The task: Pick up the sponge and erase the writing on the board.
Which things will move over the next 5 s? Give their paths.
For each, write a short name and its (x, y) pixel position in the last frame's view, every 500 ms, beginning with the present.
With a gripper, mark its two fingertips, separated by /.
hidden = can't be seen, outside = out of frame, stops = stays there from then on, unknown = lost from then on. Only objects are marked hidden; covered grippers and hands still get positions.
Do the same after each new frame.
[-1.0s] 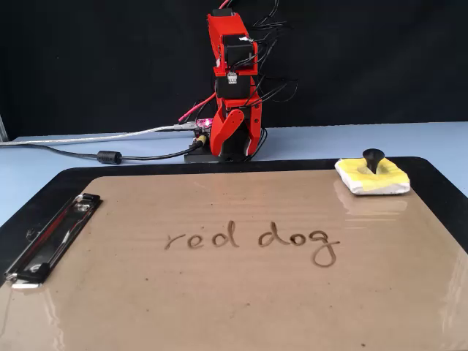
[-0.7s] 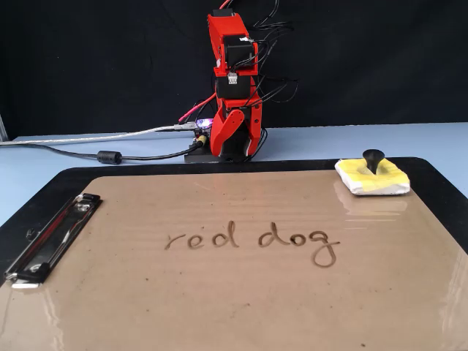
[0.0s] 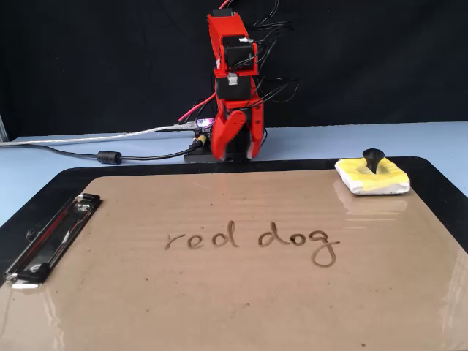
yellow and white sponge with black knob: (373, 175) (373, 175) (373, 175) (373, 175) (373, 176) (372, 176) (369, 176) (339, 192) (216, 254) (185, 253) (167, 246)
red robot gripper: (220, 159)/(251, 158) (301, 154)/(333, 143) (347, 146)/(374, 125) (369, 168)/(394, 149) (379, 177)/(398, 162) (379, 177)/(392, 166) (378, 176)/(387, 168) (342, 195)/(358, 186) (200, 260)/(220, 262) (165, 255)/(183, 257) (145, 244)/(163, 247)

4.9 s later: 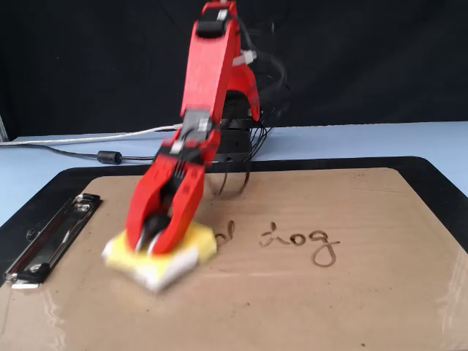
yellow and white sponge with black knob: (159, 252) (200, 218) (229, 199) (246, 203) (273, 213) (306, 227) (339, 241) (318, 234) (351, 207) (374, 181) (367, 171)
red robot gripper: (136, 250)/(154, 253) (182, 219)/(199, 221) (217, 202)/(232, 203) (237, 207)/(253, 206) (267, 218)/(284, 215) (305, 231)/(322, 227) (342, 245)/(360, 240) (318, 238)/(335, 234) (359, 211)/(373, 204) (389, 186)/(401, 176) (368, 173)/(385, 161)

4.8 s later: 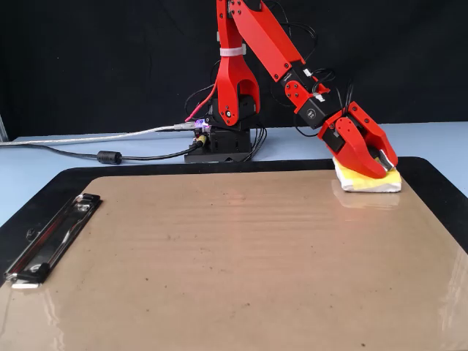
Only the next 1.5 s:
red robot gripper: (384, 175)/(394, 167) (343, 168)/(371, 153) (274, 163)/(311, 152) (206, 162)/(241, 162)

